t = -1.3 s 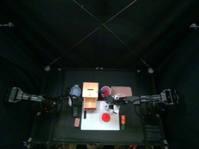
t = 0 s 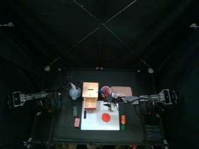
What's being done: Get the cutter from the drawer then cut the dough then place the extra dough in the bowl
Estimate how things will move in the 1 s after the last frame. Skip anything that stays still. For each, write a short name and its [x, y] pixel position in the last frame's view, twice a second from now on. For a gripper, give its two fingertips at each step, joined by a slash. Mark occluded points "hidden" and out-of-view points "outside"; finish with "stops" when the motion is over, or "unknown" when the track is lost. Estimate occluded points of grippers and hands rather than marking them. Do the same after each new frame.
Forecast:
left gripper: [78, 88]/[77, 87] [86, 85]/[86, 84] [89, 84]/[88, 83]
right gripper: [103, 105]/[104, 101] [92, 109]/[93, 103] [87, 111]/[87, 105]

